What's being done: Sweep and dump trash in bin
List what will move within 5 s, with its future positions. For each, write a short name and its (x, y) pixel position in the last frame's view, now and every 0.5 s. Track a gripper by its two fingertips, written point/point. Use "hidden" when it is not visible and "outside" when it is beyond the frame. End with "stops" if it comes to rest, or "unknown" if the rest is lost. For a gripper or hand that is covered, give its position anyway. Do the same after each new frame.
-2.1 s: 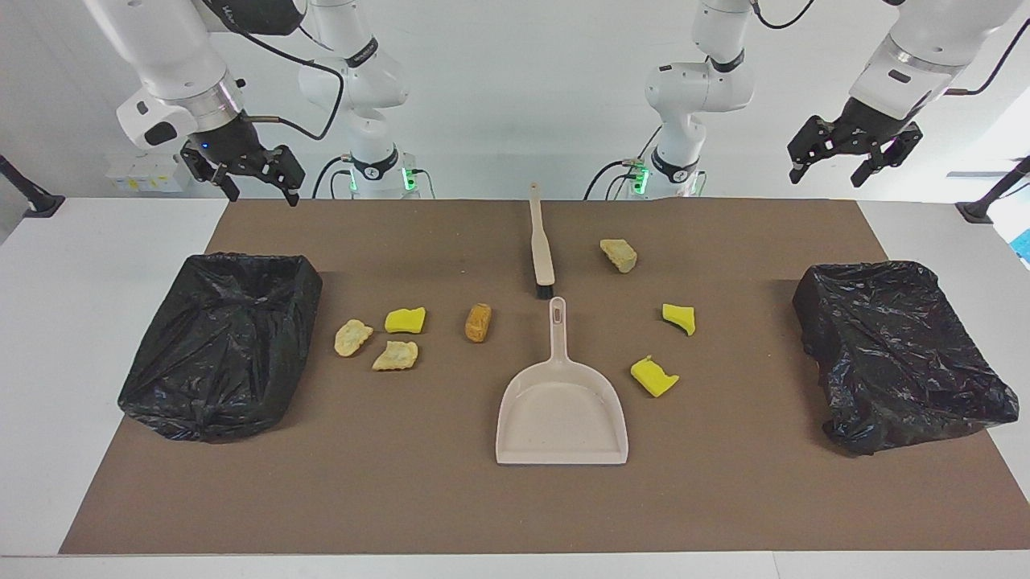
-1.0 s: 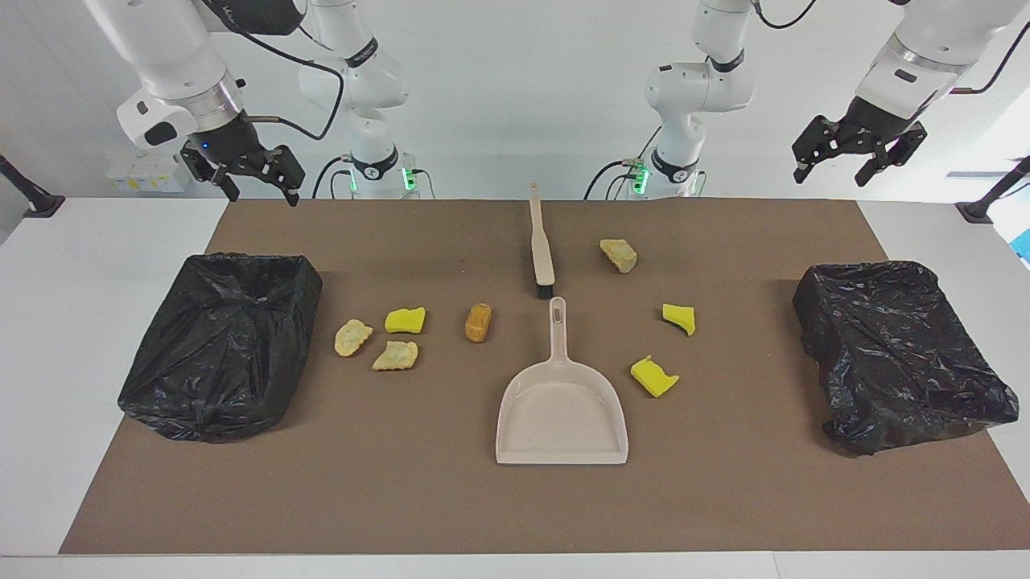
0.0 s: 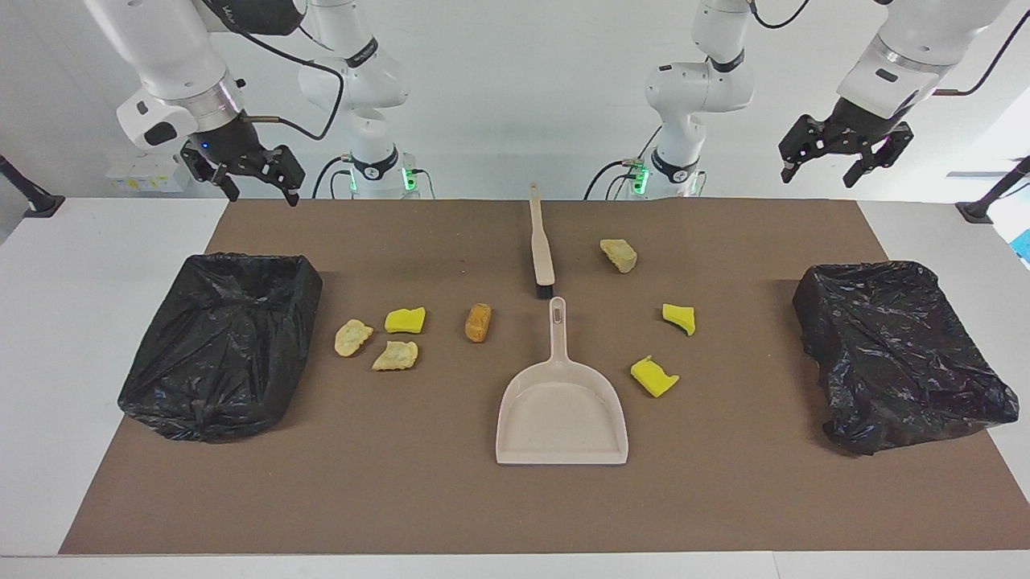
robot's left gripper: (788, 179)/(846, 182) (771, 178)/(829, 183) (747, 177)/(804, 183) (675, 188)/(728, 191) (611, 202)/(660, 201) (579, 200)/(625, 199) (556, 201)/(599, 200) (534, 203)/(573, 205) (515, 208)/(553, 208) stops
robot's right gripper: (237, 198)/(293, 202) (237, 198)/(293, 202) (237, 198)/(293, 202) (237, 198)/(293, 202) (237, 198)/(293, 202) (237, 198)/(293, 202) (237, 198)/(293, 202) (238, 198)/(293, 202) (254, 201)/(307, 205) (261, 222)/(313, 226) (312, 223)/(365, 222)

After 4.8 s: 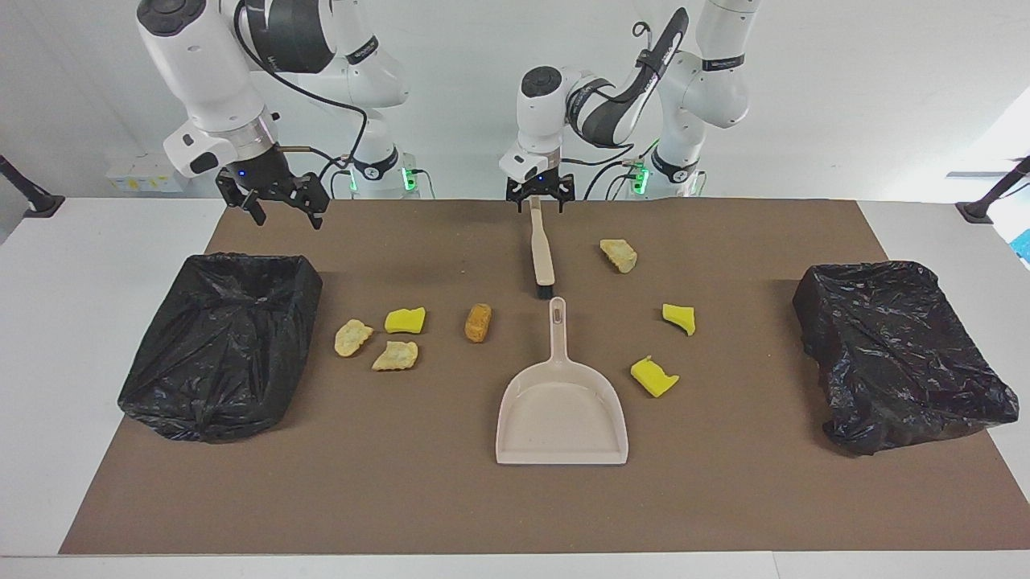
beige dustpan: (562, 405) (562, 405) (562, 405) (562, 405) (562, 405) (562, 405) (562, 405) (581, 401) (566, 364) (551, 333) (540, 311)
beige hand brush: (541, 251) (541, 251) (551, 251) (566, 249) (610, 237) (641, 223) (638, 217) (630, 227) (647, 248) (661, 274) (663, 285)
tan food scrap: (618, 254) (618, 254) (618, 254) (618, 254) (618, 254) (618, 254) (618, 254) (618, 255) (628, 269) (628, 289) (626, 296)
robot's left gripper: (517, 211)/(555, 210) (526, 212)/(544, 212) (535, 211)/(545, 211) (564, 203)/(574, 201) (597, 185)/(606, 179) (589, 187)/(595, 179) (575, 201)/(578, 192) (578, 220)/(579, 210) (605, 248)/(604, 238) (622, 274)/(621, 264) (620, 274)/(622, 265)
robot's right gripper: (278, 222)/(331, 224) (357, 228)/(408, 226) (424, 246)/(474, 244) (462, 264)/(511, 263) (498, 300)/(547, 298) (538, 334)/(579, 329) (547, 338)/(572, 335) (546, 335)/(560, 331) (513, 311)/(525, 302) (486, 297)/(494, 285) (479, 296)/(480, 283)

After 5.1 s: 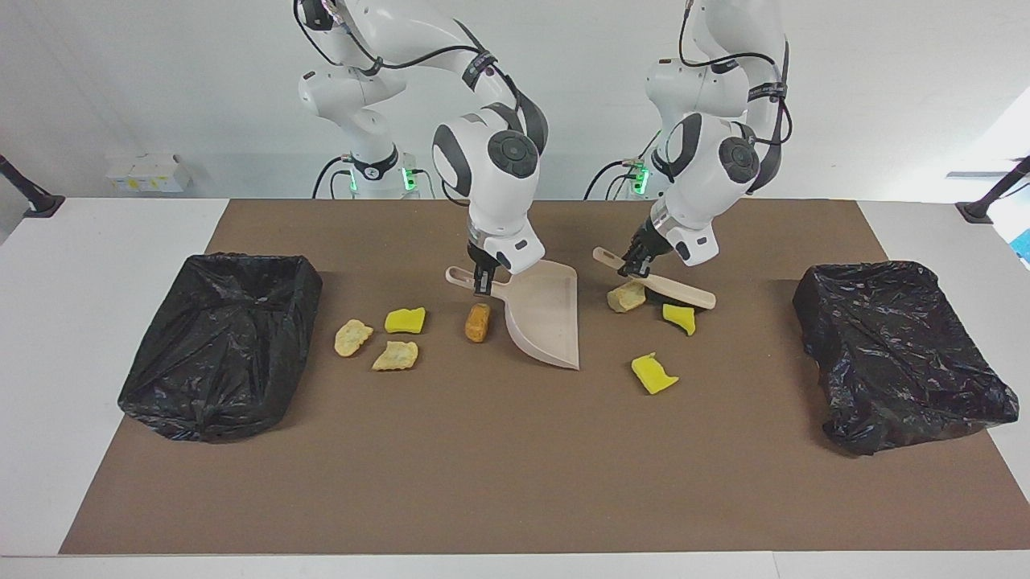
beige hand brush: (663, 286) (659, 288) (658, 288) (661, 283) (650, 282) (605, 283) (581, 283) (604, 292) (636, 307) (685, 351) (696, 363)
tan food scrap: (626, 296) (623, 296) (621, 294) (620, 293) (611, 294) (573, 299) (552, 302) stops
small yellow sponge scrap: (679, 317) (668, 323) (656, 327) (651, 321) (640, 319) (592, 323) (567, 326) (573, 333) stops
robot's left gripper: (619, 272)/(622, 264) (619, 264)/(626, 258) (633, 251)/(642, 248) (635, 242)/(645, 239) (605, 240)/(615, 238) (567, 237)/(577, 237) (567, 238)/(577, 237) (607, 254)/(618, 253) (657, 285)/(669, 285) (687, 318)/(699, 318) (687, 310)/(699, 312)

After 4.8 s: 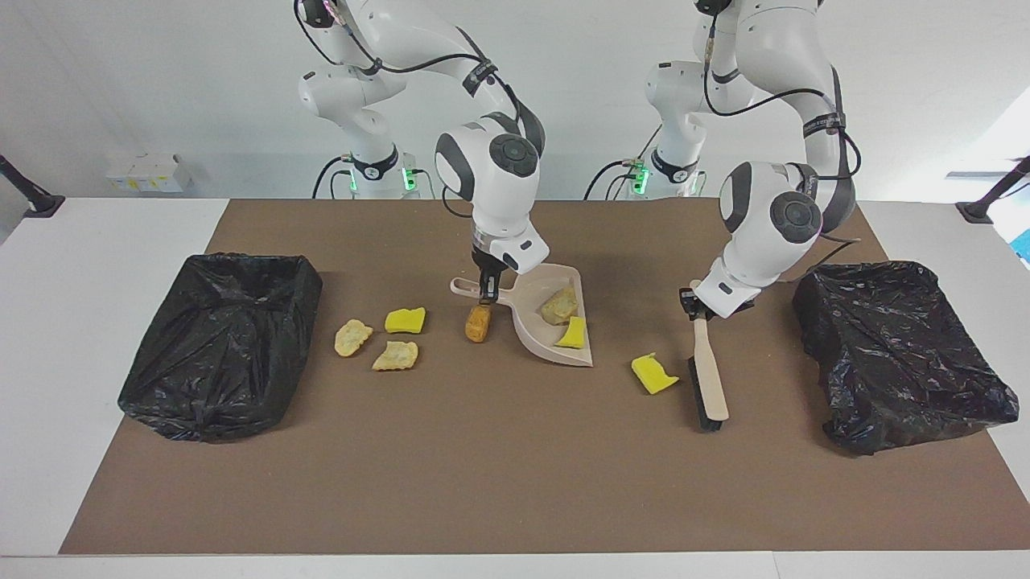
beige dustpan: (546, 310) (546, 310) (546, 310) (546, 310) (546, 310) (546, 310) (546, 310) (546, 310) (545, 311) (536, 316) (515, 319)
beige hand brush: (705, 368) (686, 357) (664, 343) (620, 314) (587, 293) (578, 285) (577, 274) (593, 263) (610, 253) (611, 249) (601, 244)
tan food scrap: (558, 306) (558, 306) (558, 306) (558, 305) (557, 303) (549, 300) (547, 299) (547, 299) (547, 300) (540, 302) (519, 304)
small yellow sponge scrap: (573, 333) (573, 333) (573, 333) (564, 331) (548, 325) (543, 322) (541, 322) (541, 322) (540, 322) (532, 327) (509, 332)
larger yellow sponge scrap: (653, 375) (645, 373) (631, 369) (598, 356) (579, 348) (571, 344) (568, 342) (568, 341) (568, 341) (560, 345) (540, 350)
robot's left gripper: (692, 315)/(704, 316) (681, 305)/(693, 306) (647, 281)/(658, 284) (605, 257)/(616, 260) (582, 245)/(593, 248) (580, 229)/(591, 231) (586, 209)/(597, 211) (591, 207)/(602, 207) (594, 206)/(605, 206) (599, 205)/(610, 204) (585, 204)/(596, 203)
robot's right gripper: (485, 303)/(485, 290) (485, 303)/(485, 290) (485, 303)/(485, 290) (485, 303)/(485, 290) (485, 303)/(485, 290) (485, 303)/(485, 290) (485, 303)/(485, 290) (485, 303)/(485, 290) (485, 303)/(485, 290) (477, 313)/(478, 300) (439, 324)/(439, 310)

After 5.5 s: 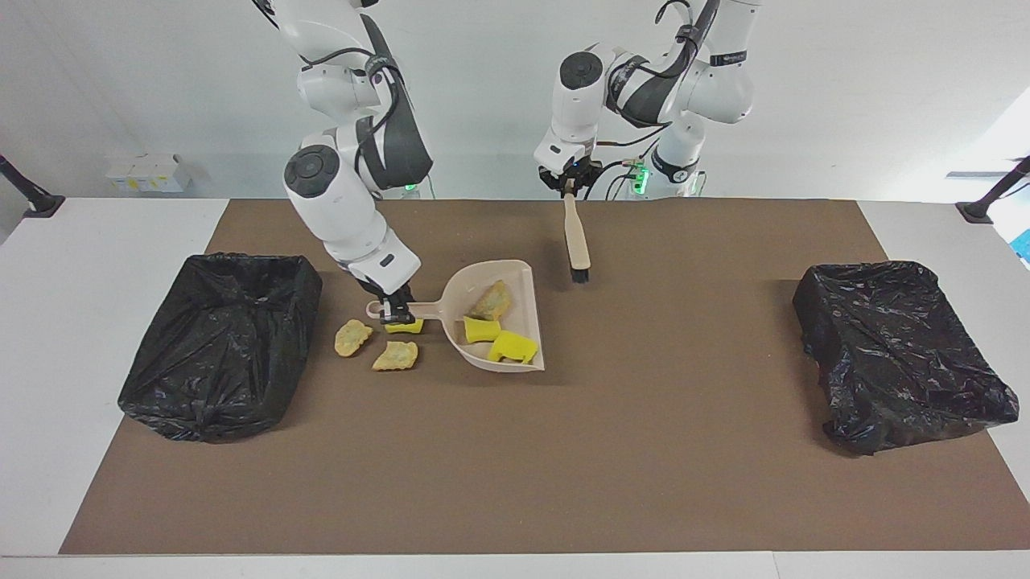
beige dustpan: (488, 315) (442, 309) (416, 307) (354, 303) (289, 304) (248, 299) (206, 293) (181, 286) (165, 277) (154, 267) (161, 255)
beige hand brush: (575, 235) (551, 222) (546, 221) (542, 224) stops
tan food scrap: (491, 301) (447, 296) (421, 294) (360, 290) (301, 290) (261, 286) (221, 281) (223, 285) (249, 294) (270, 301) (270, 301)
small yellow sponge scrap: (481, 330) (436, 326) (411, 324) (346, 320) (279, 320) (236, 312) (193, 304) (179, 298) (181, 294) (192, 294) (224, 301)
larger yellow sponge scrap: (512, 347) (469, 341) (443, 338) (378, 334) (306, 337) (259, 335) (213, 332) (191, 332) (183, 332) (179, 331) (196, 321)
robot's left gripper: (558, 196)/(569, 195) (530, 183)/(540, 182) (526, 186)/(535, 185) (524, 185)/(534, 185) (524, 188)/(538, 187) (532, 199)/(555, 199) (550, 216)/(588, 217) (608, 233)/(653, 231) (670, 223)/(721, 221) (728, 189)/(784, 188) (766, 188)/(823, 190)
robot's right gripper: (410, 322)/(410, 307) (356, 323)/(357, 308) (309, 321)/(310, 307) (256, 319)/(258, 304) (189, 307)/(195, 293) (135, 288)/(142, 274) (84, 253)/(96, 239) (80, 227)/(95, 213) (62, 212)/(78, 198) (90, 200)/(106, 188) (72, 195)/(84, 180)

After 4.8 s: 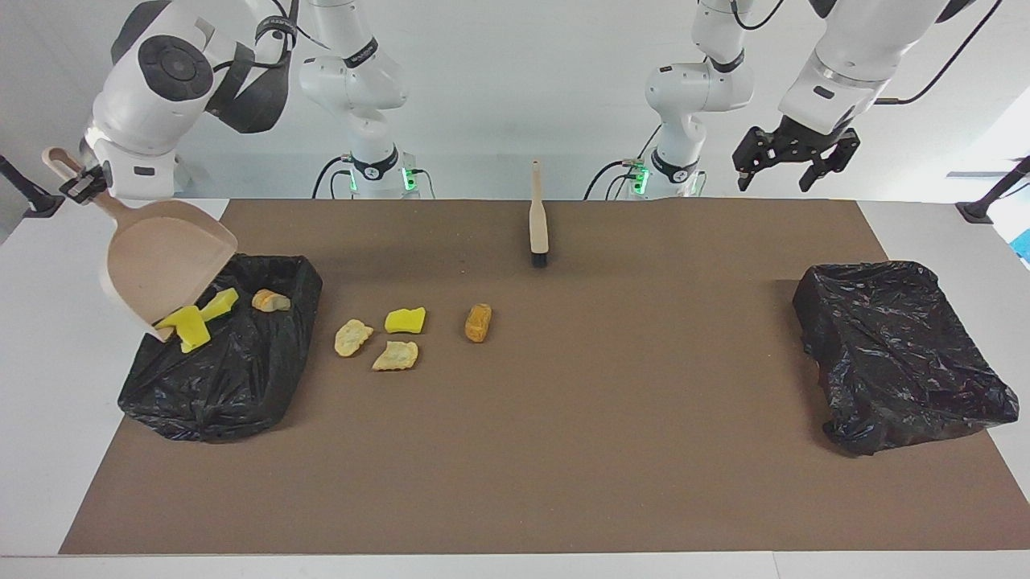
beige dustpan: (159, 257) (162, 251) (157, 252) (157, 249) (178, 245) (213, 256) (244, 270) (269, 296) (300, 310) (398, 341) (520, 375)
larger yellow sponge scrap: (187, 326) (210, 315) (205, 319) (205, 318) (233, 306) (251, 307) hidden hidden hidden (254, 298) (254, 298)
robot's left gripper: (758, 189)/(815, 189) (789, 181)/(849, 187) (786, 176)/(845, 181) (788, 176)/(847, 181) (804, 176)/(862, 180) (799, 177)/(857, 182) (803, 179)/(861, 185) (802, 181)/(861, 187) (799, 178)/(858, 184) stops
robot's right gripper: (74, 195)/(88, 181) (75, 199)/(86, 183) (77, 187)/(88, 173) (79, 195)/(89, 180) (87, 202)/(98, 187) (122, 214)/(135, 201) (153, 223)/(168, 211) (214, 226)/(233, 218) (304, 241)/(323, 236) (417, 263)/(435, 259) (503, 307)/(520, 304)

